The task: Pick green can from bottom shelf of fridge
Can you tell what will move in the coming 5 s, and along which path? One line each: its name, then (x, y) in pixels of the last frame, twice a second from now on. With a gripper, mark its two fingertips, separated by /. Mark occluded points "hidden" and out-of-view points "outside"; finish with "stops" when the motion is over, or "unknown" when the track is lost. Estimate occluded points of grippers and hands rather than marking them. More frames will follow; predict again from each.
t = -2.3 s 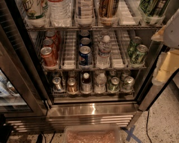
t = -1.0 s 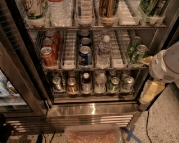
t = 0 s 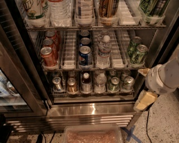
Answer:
robot gripper: (138, 71)/(135, 109) (133, 79)/(128, 113) (132, 81)/(125, 114) (131, 84)/(122, 114) (128, 87)/(116, 114) (124, 89)/(112, 115) (123, 90)/(110, 115) (123, 90)/(110, 112) (124, 90)/(112, 109) (126, 89)/(111, 109) (128, 88)/(110, 110)

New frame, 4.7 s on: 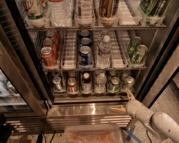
robot gripper: (126, 89)/(111, 109) (127, 88)/(110, 108) (124, 88)/(109, 103) (122, 89)/(111, 98) (121, 87)/(111, 94) (121, 85)/(111, 92) (121, 85)/(111, 90) (121, 84)/(110, 89) (121, 83)/(109, 88) (121, 82)/(109, 87) (121, 82)/(108, 85)

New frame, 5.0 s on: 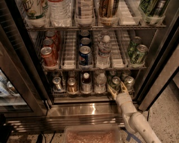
green soda can: (115, 84) (115, 84) (114, 84) (114, 84) (114, 82) (115, 82) (117, 83) (117, 86) (116, 86) (116, 87) (116, 88)
green soda can: (112, 76) (112, 76) (112, 76) (112, 76) (112, 76) (112, 77) (112, 78) (112, 81) (113, 82) (113, 83) (114, 84)
robot gripper: (121, 82)/(108, 85) (121, 82)/(108, 85) (121, 82)/(108, 85) (121, 81)/(108, 85) (121, 80)/(108, 83) (122, 79)/(109, 83) (124, 81)/(111, 86) (123, 84)/(110, 89) (122, 84)/(110, 90) (122, 84)/(110, 90) (122, 85)/(109, 92)

